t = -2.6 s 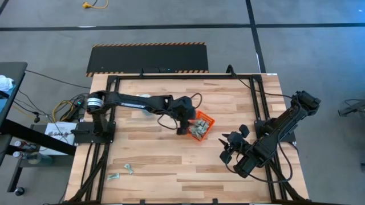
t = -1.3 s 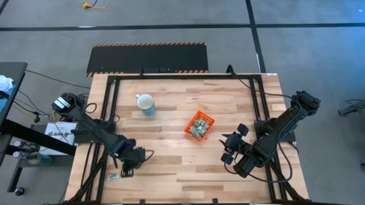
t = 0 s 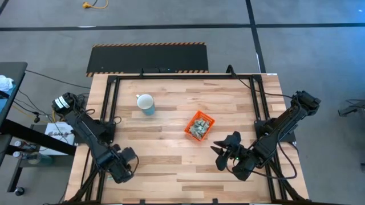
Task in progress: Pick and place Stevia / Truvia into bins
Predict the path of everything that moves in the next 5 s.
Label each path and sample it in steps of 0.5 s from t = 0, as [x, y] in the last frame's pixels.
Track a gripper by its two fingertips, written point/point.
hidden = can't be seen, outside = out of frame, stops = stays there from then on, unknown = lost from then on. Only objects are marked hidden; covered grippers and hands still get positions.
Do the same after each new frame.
robot's left gripper: [126, 163]/[128, 168] [128, 167]/[124, 172] [131, 168]/[128, 173] [132, 168]/[128, 172] [131, 169]/[129, 172] [136, 168]/[136, 168] [162, 147]/[162, 147] [192, 126]/[192, 126] [196, 126]/[196, 126] [193, 127]/[192, 131] [139, 145]/[138, 149]
robot's right gripper: [211, 146]/[214, 143] [209, 148]/[212, 144] [208, 149]/[210, 145] [208, 149]/[210, 145] [208, 149]/[210, 145] [208, 149]/[210, 145] [205, 145]/[208, 142] [204, 137]/[208, 134] stops

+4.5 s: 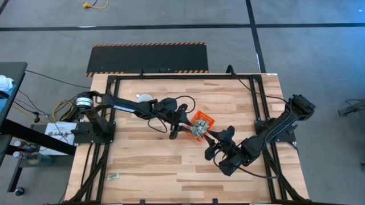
green sweetener packet: [113, 177] [113, 177] hidden hidden hidden hidden hidden hidden hidden hidden [183, 134]
robot's left gripper: [193, 127]/[192, 131] [139, 145]/[138, 149] [117, 164]/[115, 169] [110, 174]/[110, 179] [113, 176]/[113, 181] [111, 177]/[110, 182] [111, 174]/[110, 179] [114, 170]/[113, 175] [118, 171]/[116, 175] [125, 171]/[125, 171] [174, 147]/[174, 147]

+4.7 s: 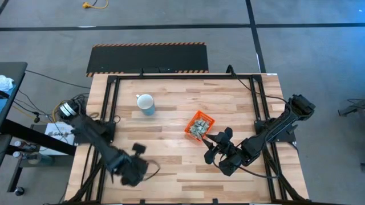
green sweetener packet: hidden [183, 134] [193, 123] [195, 126] [194, 128] stops
robot's left gripper: [139, 165]/[139, 165] [183, 138]/[183, 138] [193, 123]/[193, 123] [195, 123]/[194, 126] [186, 119]/[184, 123] [152, 112]/[152, 115] [134, 109]/[134, 110] [112, 104]/[112, 104] [105, 103]/[105, 103] [126, 113]/[126, 113] [134, 116]/[134, 116]

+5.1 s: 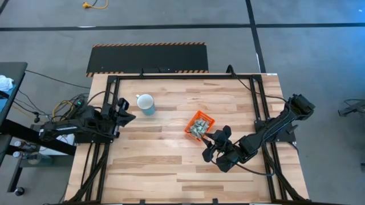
robot's left gripper: [135, 116]/[135, 116] [140, 118]/[140, 118] [143, 121]/[143, 121] stops
robot's right gripper: [202, 137]/[205, 134] [202, 138]/[202, 138] [193, 130]/[192, 130] [217, 101]/[217, 101] [230, 96]/[230, 96] [242, 100]/[242, 100] [241, 104]/[241, 104] [236, 107]/[236, 107] [227, 115]/[227, 115] stops

